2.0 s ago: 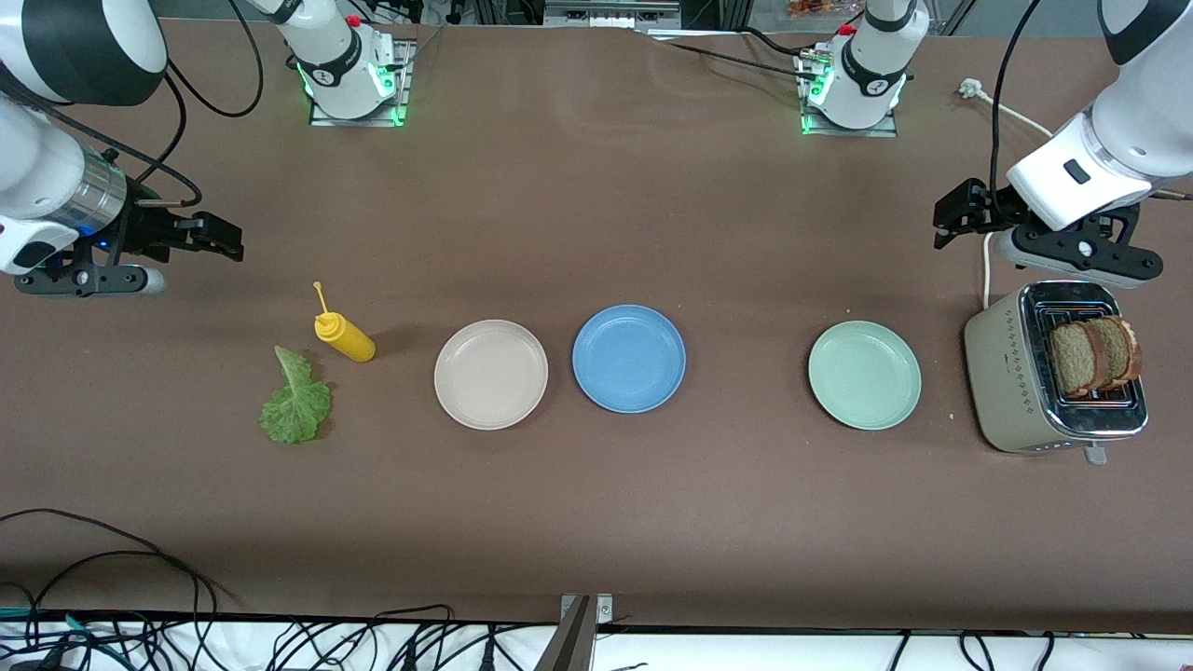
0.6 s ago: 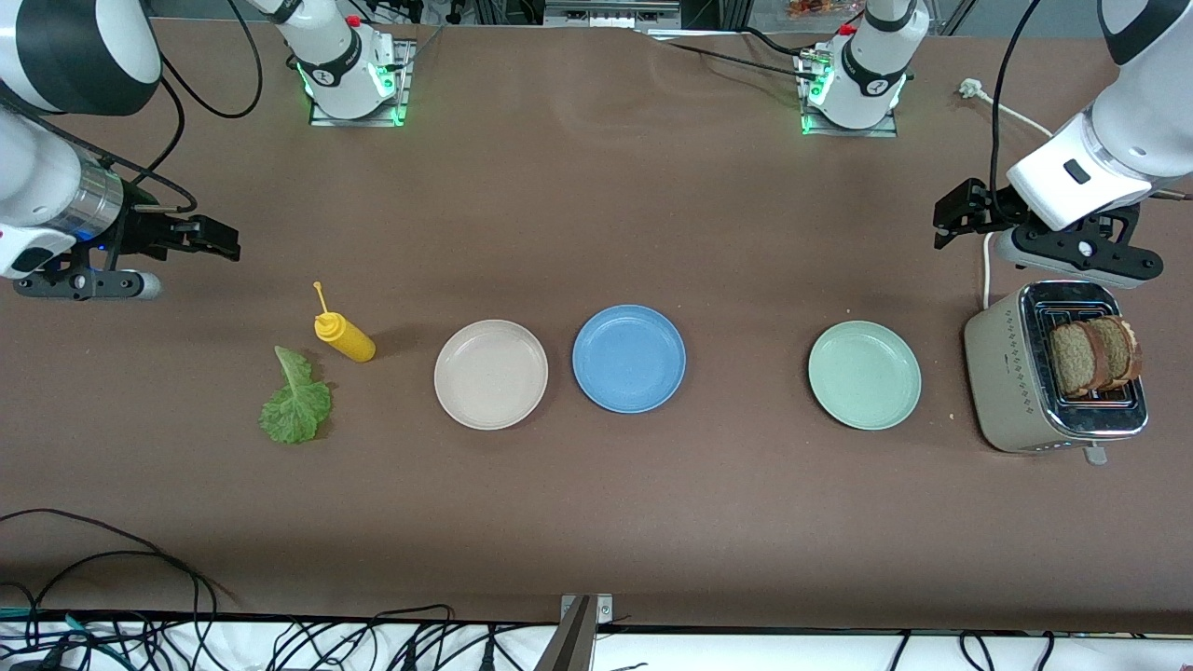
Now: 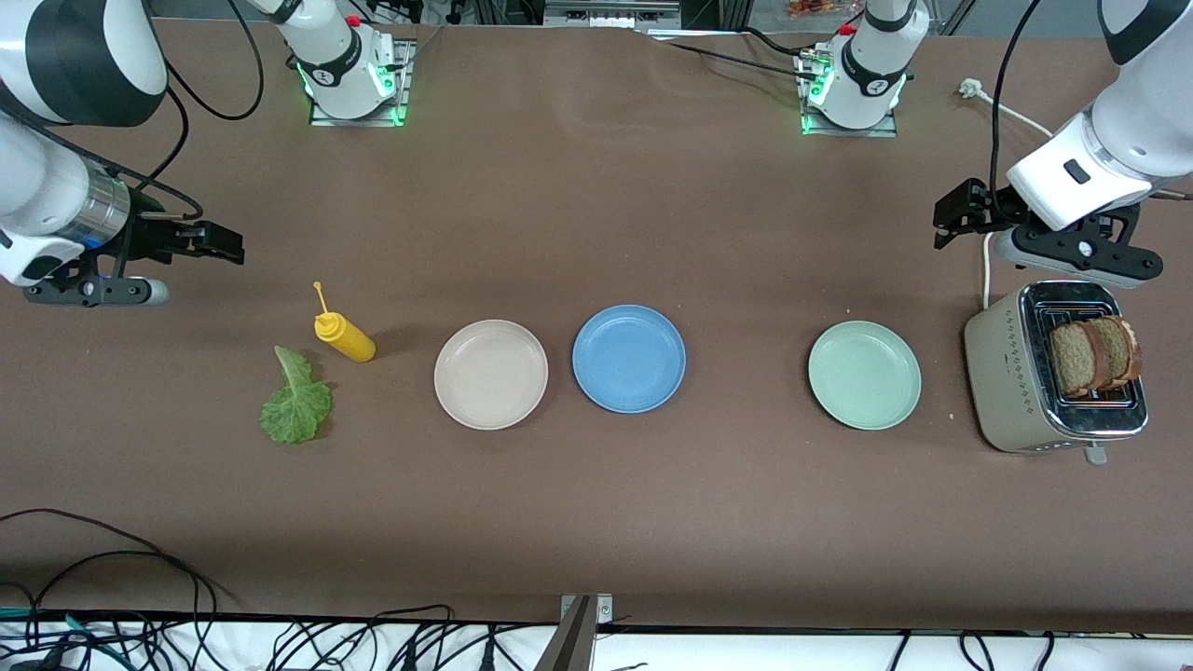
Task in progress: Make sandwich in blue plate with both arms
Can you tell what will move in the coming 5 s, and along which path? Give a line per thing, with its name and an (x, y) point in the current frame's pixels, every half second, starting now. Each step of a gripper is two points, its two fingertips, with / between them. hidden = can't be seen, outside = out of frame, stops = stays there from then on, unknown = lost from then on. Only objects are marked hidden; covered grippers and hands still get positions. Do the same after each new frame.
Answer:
robot's right gripper: (171, 258)/(238, 259) (173, 260)/(239, 261) (171, 260)/(238, 261) (172, 260)/(238, 261) (172, 260)/(238, 260) (172, 260)/(238, 260) (184, 270)/(249, 269) (196, 277)/(261, 274) stops

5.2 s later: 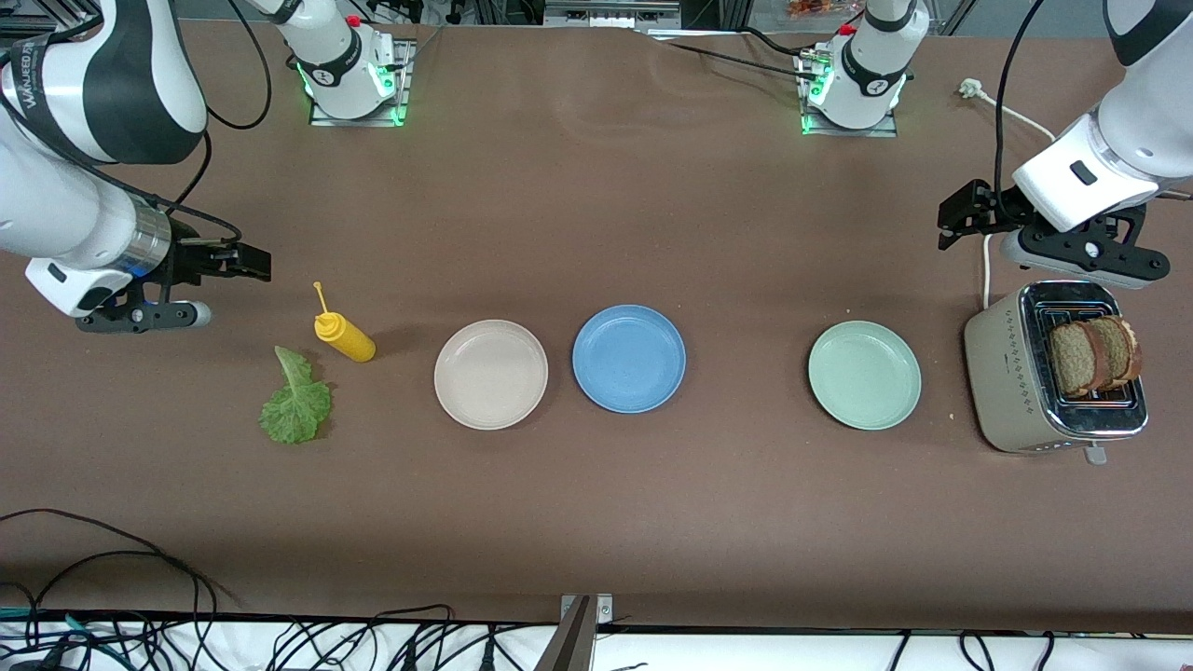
slice of toast bread: (1077, 358) (1077, 358) (1077, 358) (1077, 358) (1077, 358) (1077, 358) (1077, 358) (1077, 357) (1074, 352) (968, 339) (861, 326)
robot's left gripper: (945, 242)/(1019, 261) (955, 245)/(1030, 263) (960, 247)/(1035, 263) (968, 255)/(1042, 270) (1038, 320)/(1102, 321) (1064, 358)/(1125, 358) (1059, 359)/(1113, 357) (1062, 344)/(1082, 344) (1076, 336)/(1084, 336) (1060, 315)/(1068, 316) (938, 288)/(944, 291)

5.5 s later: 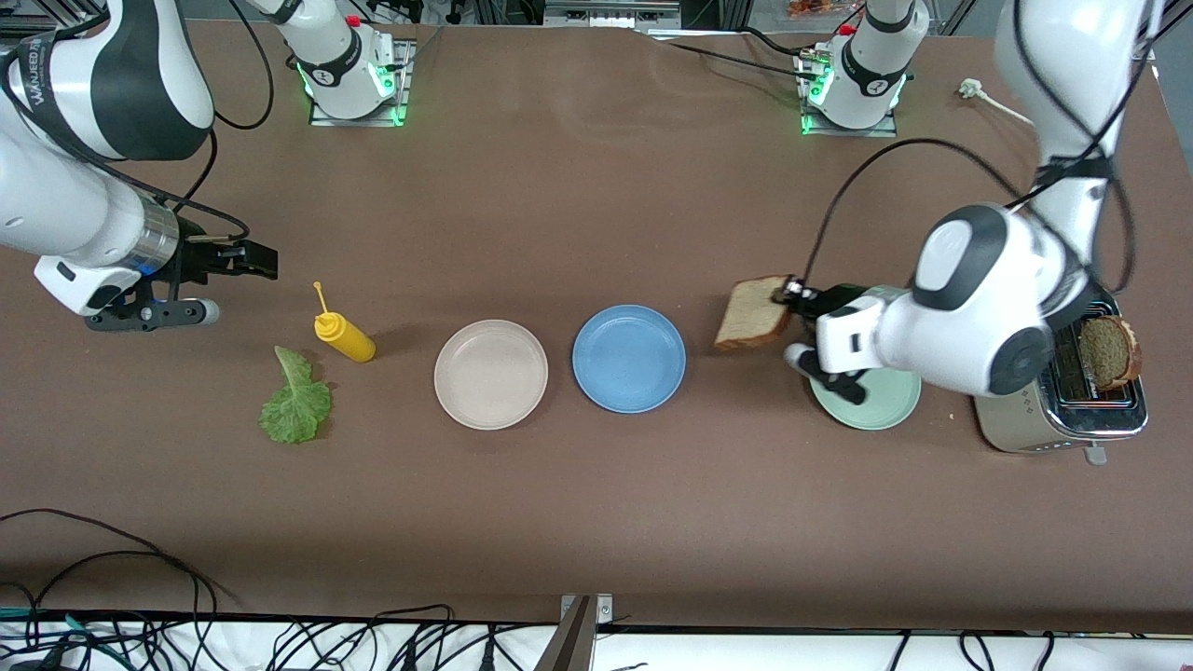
slice of toast bread: (753, 313) (678, 332) (644, 352) (629, 356) (634, 362) stops
robot's left gripper: (774, 292)/(778, 296) (696, 314)/(699, 316) (661, 339)/(663, 341) (646, 340)/(649, 343) (657, 344)/(670, 364) (691, 348)/(711, 379) (745, 347)/(781, 380) (856, 312)/(915, 343) (951, 263)/(1029, 285) (942, 226)/(1016, 245) (968, 223)/(1045, 239)
robot's right gripper: (206, 278)/(271, 274) (206, 278)/(271, 274) (205, 278)/(270, 274) (205, 278)/(269, 274) (205, 278)/(269, 274) (204, 278)/(269, 274) (205, 278)/(269, 274) (200, 305)/(263, 294) (214, 347)/(274, 333) (238, 388)/(294, 369) (247, 397)/(298, 376)

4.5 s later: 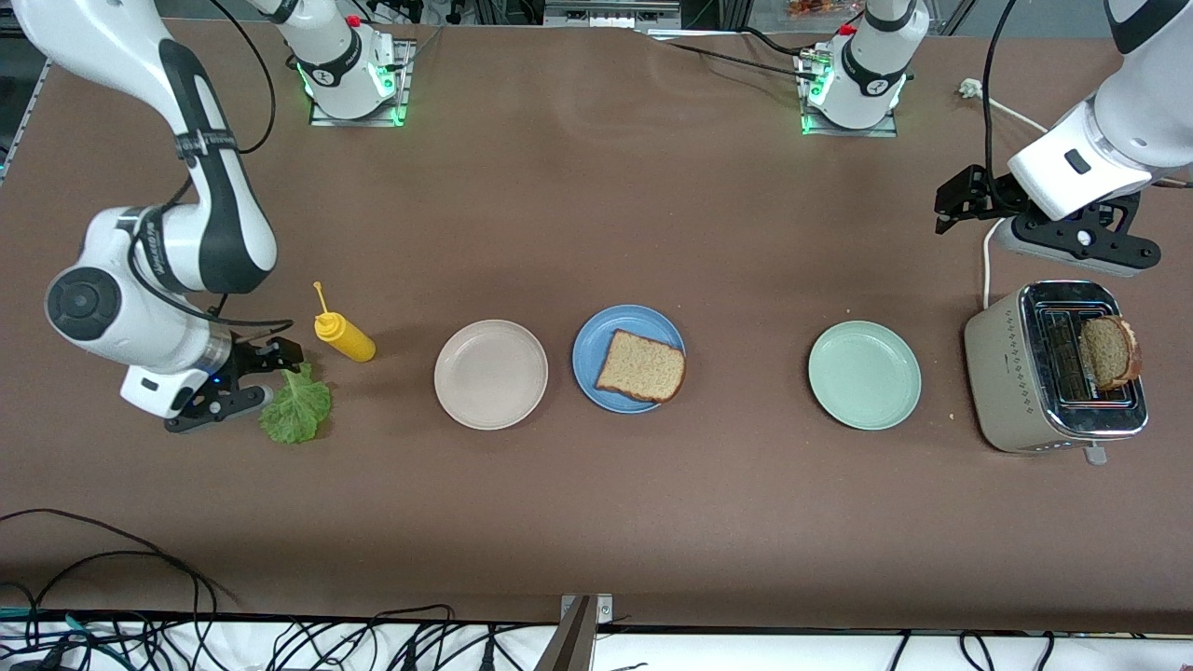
green lettuce leaf: (296, 401) (296, 401) (296, 401) (296, 401) (296, 403) (289, 407) (269, 412) (279, 406) (332, 383) (403, 357) (511, 341)
robot's left gripper: (942, 225)/(1017, 244) (970, 222)/(1046, 238) (973, 219)/(1051, 234) (968, 217)/(1045, 233) (979, 220)/(1056, 234) (979, 220)/(1056, 234) (978, 220)/(1056, 235) (978, 220)/(1056, 235) (978, 220)/(1055, 235) (984, 221)/(1061, 235) (988, 222)/(1065, 235)
robot's right gripper: (240, 390)/(295, 371) (248, 397)/(298, 376) (261, 395)/(308, 372) (272, 391)/(306, 374) (288, 385)/(296, 380) (288, 385)/(290, 384) (263, 391)/(264, 391) (253, 383)/(254, 382) (306, 353)/(308, 352) (406, 323)/(408, 322) (518, 306)/(520, 306)

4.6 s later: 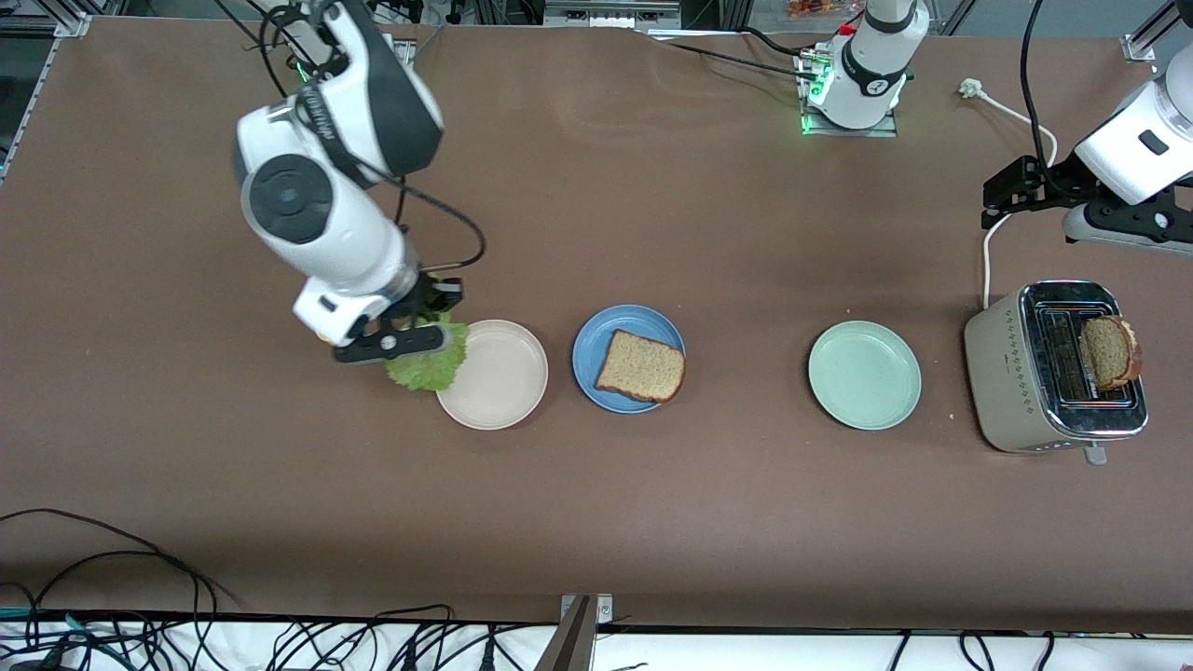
green lettuce leaf: (425, 350) (539, 338) (607, 336) (641, 356) (638, 368) stops
robot's right gripper: (434, 315)/(436, 315) (545, 304)/(546, 303) (613, 308)/(615, 308) (645, 329)/(647, 328) (646, 346)/(647, 345) (635, 355)/(638, 354) (620, 361)/(655, 348) (604, 366)/(653, 350) (553, 360)/(606, 346) (449, 378)/(503, 355) (361, 395)/(414, 362)

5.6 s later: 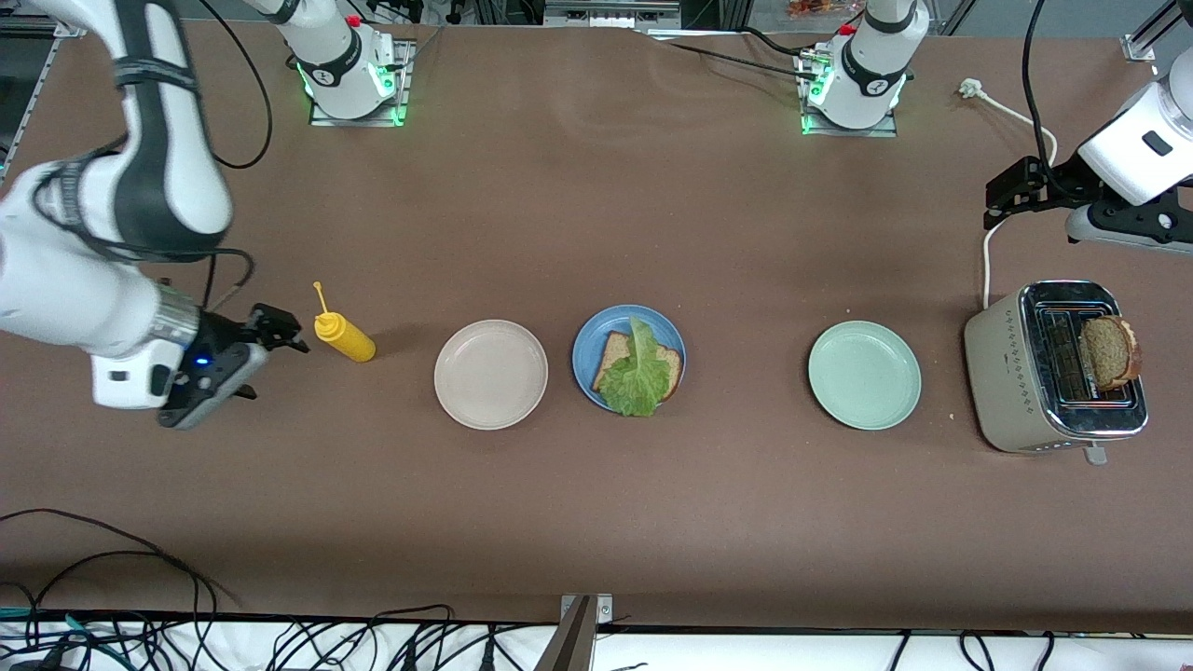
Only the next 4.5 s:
robot's right gripper: (253, 392)/(301, 350) (211, 378)/(253, 336) (213, 366)/(250, 318) (219, 316)/(256, 267) (263, 296)/(296, 248) (264, 311)/(291, 261) (266, 326)/(294, 277) (291, 339)/(317, 293) (312, 341)/(335, 296) (318, 343)/(341, 298)

